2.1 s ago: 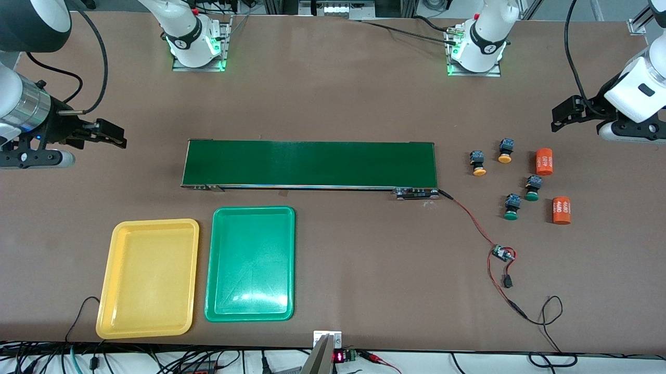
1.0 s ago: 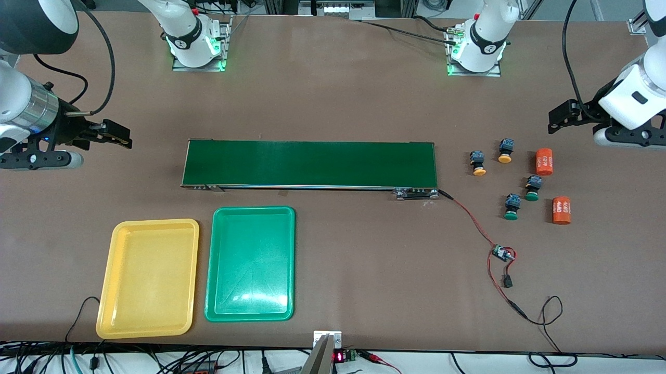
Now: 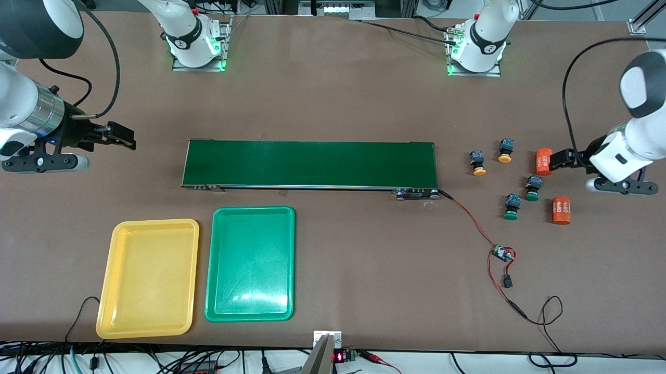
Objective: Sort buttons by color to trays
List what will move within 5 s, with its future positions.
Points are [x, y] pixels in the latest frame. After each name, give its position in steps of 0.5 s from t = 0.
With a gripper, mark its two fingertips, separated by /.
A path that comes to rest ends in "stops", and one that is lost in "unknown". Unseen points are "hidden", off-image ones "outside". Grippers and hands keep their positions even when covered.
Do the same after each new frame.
orange cylinder: [561, 210] [561, 210] [561, 210] [558, 210] [561, 210] [537, 194] [454, 171] [410, 164] [410, 165] [406, 165] [401, 164]
robot's left gripper: [551, 166]/[585, 169] [562, 191]/[596, 196] [560, 205]/[591, 210] [552, 206]/[568, 210] [556, 205]/[571, 210] [535, 183]/[549, 193] [464, 163]/[472, 177] [423, 154]/[425, 169] [414, 154]/[416, 171] [438, 153]/[446, 183] [486, 173]/[511, 194]

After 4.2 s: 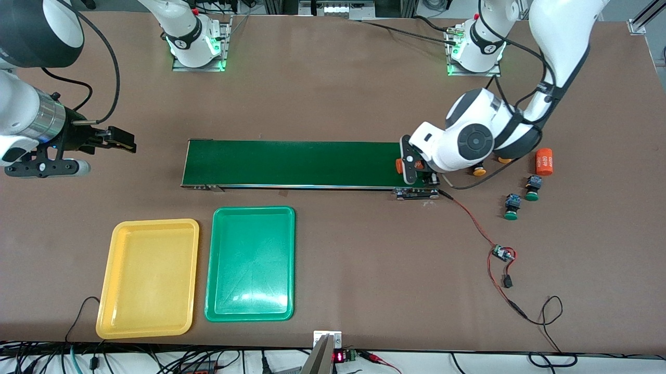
orange cylinder: [410, 165] [404, 164] [398, 164] [392, 163] [386, 163] [380, 163] [374, 163] [368, 163] [362, 163] [356, 163] [351, 163]
green push button: [512, 206] [512, 206] [512, 206] [512, 206] [512, 206] [511, 205] [510, 205] hidden hidden hidden [406, 164]
robot's left gripper: [418, 152]/[421, 175] [460, 161]/[475, 189] [497, 183]/[526, 202] [516, 197]/[547, 207] [509, 203]/[537, 208] [503, 201]/[526, 205] [504, 197]/[516, 200] [471, 175]/[484, 177] [417, 157]/[429, 158] [405, 157]/[423, 157] [422, 161]/[452, 162]
robot's right gripper: [95, 151]/[133, 149] [96, 151]/[133, 150] [101, 152]/[137, 150] [108, 149]/[144, 148] [119, 137]/[154, 136] [124, 132]/[158, 132] stops

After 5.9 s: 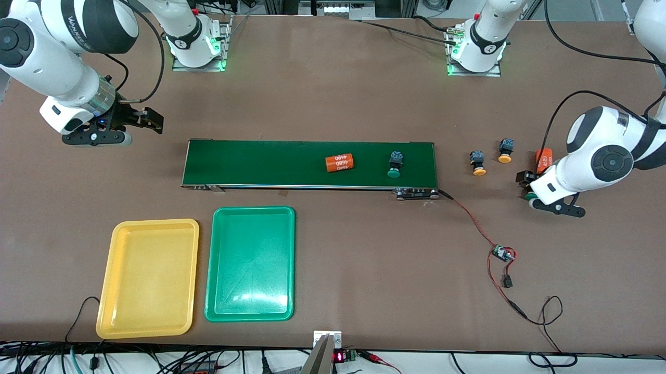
orange cylinder: [339, 163] [333, 163] [327, 163] [320, 162] [314, 162] [307, 162] [301, 162] [295, 162] [289, 162] [283, 162] [277, 162]
green push button: [394, 164] [388, 164] [382, 164] [376, 164] [370, 164] [363, 164] [357, 164] [351, 164] [345, 164] [339, 164] [333, 163]
green push button: [533, 188] [533, 188] [533, 188] [529, 188] hidden hidden hidden [402, 166] [396, 165] [389, 165] [383, 165]
robot's left gripper: [522, 181]/[552, 186] [524, 187]/[551, 194] [526, 186]/[538, 189] [521, 186]/[534, 190] [465, 177]/[478, 180] [409, 164]/[423, 166] [401, 164]/[419, 165] [418, 172]/[448, 172] [454, 179]/[487, 184] [488, 181]/[520, 189] [527, 172]/[558, 179]
robot's right gripper: [125, 132]/[159, 131] [125, 132]/[159, 131] [126, 132]/[159, 131] [126, 133]/[160, 131] [127, 133]/[160, 131] [130, 132]/[164, 130] [131, 132]/[165, 130] [132, 132]/[166, 129] [151, 129]/[184, 129] [194, 127]/[226, 129] [231, 132]/[261, 135]

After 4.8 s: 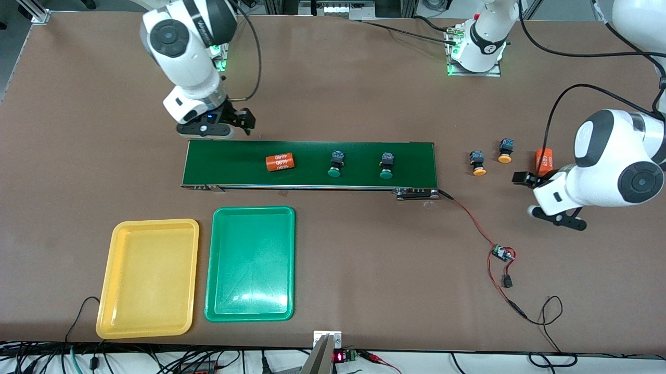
orange cylinder: [280, 162] [274, 162] [267, 162] [262, 162] [256, 162] [250, 162] [245, 162] [239, 162] [233, 162] [227, 162] [221, 162]
orange cylinder: [544, 161] [544, 161] [544, 161] [544, 161] [544, 162] hidden [457, 161] [430, 160] [406, 160] [397, 160] [392, 160]
green push button: [336, 163] [330, 163] [324, 163] [318, 163] [312, 163] [306, 163] [301, 163] [295, 163] [289, 163] [284, 163] [274, 174]
green push button: [386, 165] [380, 165] [374, 165] [368, 165] [362, 165] [357, 165] [352, 165] [346, 165] [340, 165] [334, 164] [328, 164]
robot's left gripper: [515, 181]/[545, 190] [537, 160]/[566, 167] [534, 153]/[562, 161] [531, 159]/[557, 167] [535, 162]/[548, 166] [531, 164]/[545, 171] [486, 161]/[496, 173] [421, 151]/[426, 165] [402, 154]/[406, 168] [419, 145]/[429, 172] [469, 154]/[495, 172]
robot's right gripper: [215, 131]/[246, 133] [237, 133]/[266, 135] [239, 136]/[269, 138] [244, 137]/[273, 139] [250, 143]/[278, 146] [255, 149]/[283, 152] [268, 151]/[296, 157] [268, 154]/[296, 158] [268, 155]/[296, 159] [270, 158]/[295, 161] [275, 162]/[287, 163]

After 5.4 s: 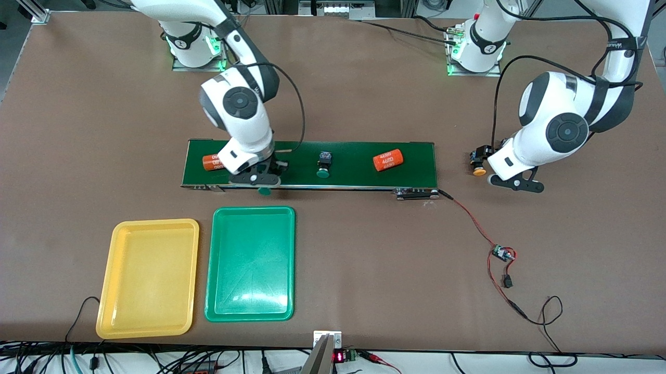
orange cylinder: [216, 162] [212, 161] hidden hidden hidden hidden [178, 165] [160, 178] [153, 181] stops
orange cylinder: [388, 160] [382, 160] [377, 160] [370, 160] [364, 160] [358, 160] [353, 160] [347, 160] [341, 159] [335, 159] [329, 159]
green push button: [265, 182] [229, 221] [241, 246] [247, 252] stops
green push button: [324, 164] [317, 164] [312, 164] [307, 164] [301, 164] [295, 164] [289, 164] [283, 164] [277, 164] [271, 164] [267, 163]
yellow push button: [478, 163] [478, 163] hidden hidden hidden hidden [408, 160] [403, 160] [398, 160] [392, 160] [385, 160]
robot's left gripper: [482, 158]/[513, 163] [471, 154]/[499, 157] [462, 158]/[488, 159] [467, 159]/[479, 159] [465, 154]/[477, 155] [413, 151]/[425, 152] [402, 155]/[421, 156] [444, 149]/[473, 148] [488, 140]/[519, 142] [497, 142]/[524, 147] [495, 143]/[517, 148]
robot's right gripper: [262, 180]/[274, 180] [223, 221]/[237, 219] [236, 246]/[248, 244] [232, 250]/[251, 247] [224, 245]/[253, 241] [206, 208]/[238, 206] [210, 177]/[241, 176] [241, 156]/[271, 158] [246, 157]/[275, 159] [252, 161]/[280, 164] [257, 165]/[278, 167]

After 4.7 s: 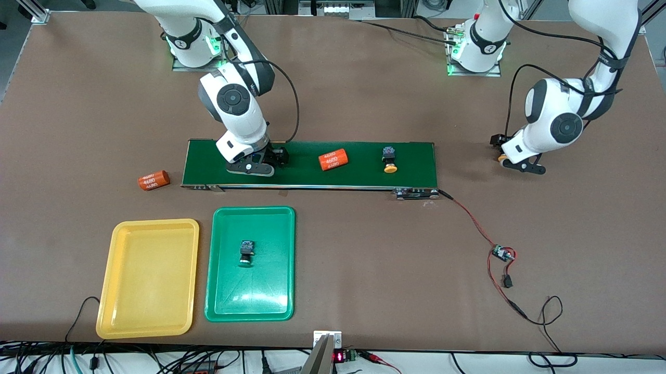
orange cylinder: [333, 159] [327, 159] [321, 159] [316, 159] [310, 159] [304, 159] [298, 159] [292, 159] [286, 159] [280, 159] [276, 159]
green push button: [268, 163] [265, 163] [259, 185] [253, 206] [254, 223] [260, 236] [261, 241] stops
yellow push button: [389, 160] [383, 160] [377, 160] [372, 160] [366, 160] [361, 160] [355, 160] [348, 159] [343, 159] [337, 159] [333, 159]
yellow push button: [506, 151] [504, 150] [474, 151] [444, 152] [425, 155] [412, 160] [407, 161] [400, 161] [395, 161] [389, 161] [385, 161]
robot's left gripper: [495, 144]/[521, 149] [498, 144]/[512, 147] [504, 139]/[515, 142] [450, 144]/[462, 148] [412, 146]/[424, 149] [406, 150]/[420, 154] [425, 150]/[453, 157] [497, 145]/[536, 151] [552, 128]/[596, 132] stops
robot's right gripper: [253, 163]/[280, 165] [262, 167]/[275, 168] [260, 176]/[273, 177] [238, 209]/[252, 208] [252, 233]/[265, 232] [252, 246]/[264, 245] [251, 247]/[266, 245] [240, 249]/[269, 244] [223, 236]/[254, 233] [205, 196]/[237, 194] [216, 157]/[246, 158]

